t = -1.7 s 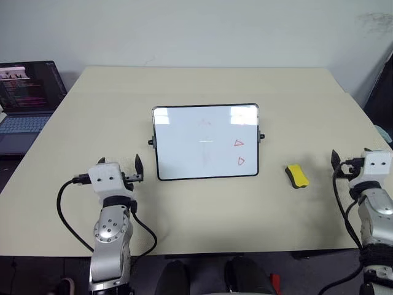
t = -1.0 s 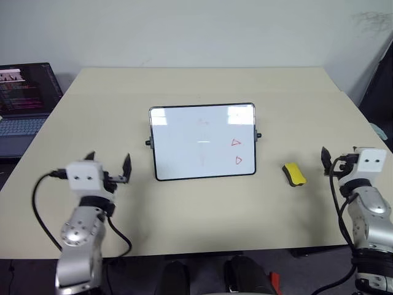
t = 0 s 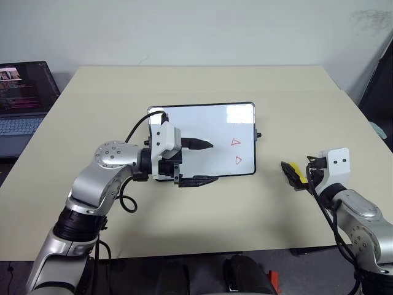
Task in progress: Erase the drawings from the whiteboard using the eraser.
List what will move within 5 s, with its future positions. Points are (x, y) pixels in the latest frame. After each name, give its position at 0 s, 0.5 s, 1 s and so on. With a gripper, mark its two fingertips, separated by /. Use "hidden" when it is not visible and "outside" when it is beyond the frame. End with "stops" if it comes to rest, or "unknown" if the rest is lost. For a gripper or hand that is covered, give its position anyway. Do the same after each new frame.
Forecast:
yellow and black eraser: (294, 175) (296, 175) (297, 175) (297, 175) (300, 176) (305, 178) (305, 178) (305, 178) (303, 178) (295, 170) (271, 140)
left gripper: (214, 146)/(219, 178) (218, 150)/(222, 183) (223, 153)/(226, 187) (223, 154)/(226, 188) (223, 153)/(226, 186) (225, 151)/(227, 185) (225, 151)/(227, 184) (225, 152)/(227, 185) (218, 152)/(223, 183) (206, 141)/(217, 170) (203, 126)/(217, 152)
right gripper: (281, 161)/(307, 156) (280, 163)/(306, 158) (279, 165)/(304, 161) (279, 166)/(305, 161) (280, 166)/(306, 162) (286, 168)/(310, 165) (290, 171)/(311, 168) (292, 171)/(310, 169) (292, 171)/(307, 169) (282, 164)/(298, 161) (259, 137)/(275, 132)

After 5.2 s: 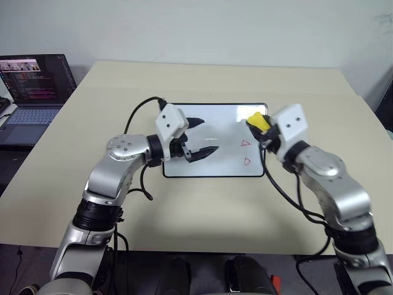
yellow and black eraser: (259, 124) (255, 115) (254, 124) (254, 120) (248, 123) (250, 123) (250, 125) (253, 114) (249, 131) (255, 124) (249, 135)
left gripper: (204, 121)/(219, 146) (208, 121)/(222, 145) (209, 122)/(223, 146) (210, 125)/(224, 149) (212, 126)/(227, 150) (212, 127)/(227, 151) (212, 128)/(227, 152) (212, 128)/(227, 152) (213, 128)/(227, 152) (205, 134)/(220, 156) (205, 140)/(219, 162)
right gripper: (246, 122)/(263, 115) (244, 114)/(260, 108) (244, 123)/(259, 116) (245, 120)/(259, 113) (240, 123)/(254, 116) (240, 122)/(255, 116) (241, 123)/(256, 117) (244, 112)/(259, 108) (241, 129)/(255, 123) (244, 121)/(260, 116) (238, 134)/(254, 126)

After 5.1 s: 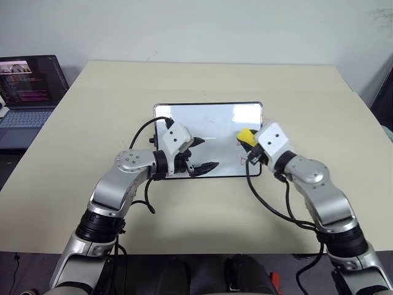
yellow and black eraser: (247, 139) (247, 141) (248, 138) (250, 139) (251, 138) (249, 144) (253, 141) (248, 148) (247, 150) (252, 141) (259, 148)
left gripper: (205, 141)/(219, 163) (203, 144)/(216, 166) (202, 145)/(216, 167) (199, 147)/(213, 168) (196, 148)/(209, 169) (198, 148)/(212, 169) (200, 149)/(214, 170) (201, 150)/(214, 171) (201, 151)/(215, 172) (202, 153)/(215, 175) (202, 161)/(213, 184)
right gripper: (237, 138)/(252, 130) (239, 143)/(252, 132) (241, 140)/(253, 130) (242, 140)/(255, 130) (243, 139)/(256, 130) (241, 146)/(253, 136) (245, 142)/(257, 133) (241, 150)/(253, 140) (240, 152)/(252, 141) (244, 143)/(257, 133) (251, 149)/(264, 139)

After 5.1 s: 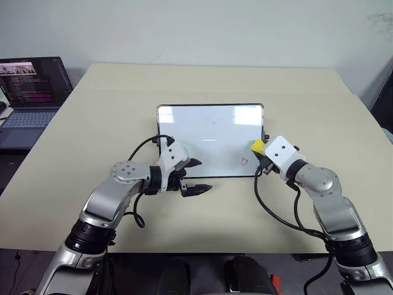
yellow and black eraser: (260, 149) (246, 161) (247, 166) (248, 164) (250, 160) (248, 164) (247, 169) (266, 168) (285, 169) (298, 172) (298, 171)
left gripper: (202, 163)/(212, 186) (201, 167)/(211, 190) (201, 168)/(211, 190) (203, 169)/(212, 192) (203, 168)/(213, 191) (204, 168)/(213, 192) (204, 168)/(213, 192) (218, 165)/(224, 191) (234, 161)/(237, 191) (256, 159)/(257, 190) (255, 146)/(261, 176)
right gripper: (252, 150)/(265, 141) (238, 163)/(251, 152) (240, 169)/(251, 158) (241, 167)/(252, 156) (243, 161)/(254, 151) (241, 167)/(252, 156) (239, 171)/(251, 160) (256, 168)/(270, 160) (273, 166)/(290, 161) (288, 166)/(304, 163) (286, 160)/(306, 157)

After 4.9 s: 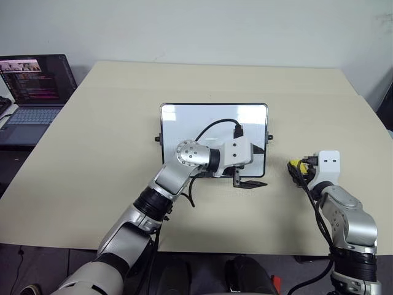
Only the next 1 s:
left gripper: (265, 152)/(268, 184) (214, 124)/(232, 145) (157, 152)/(183, 158)
right gripper: (287, 163)/(305, 160) (283, 146)/(308, 144) (290, 173)/(317, 170)

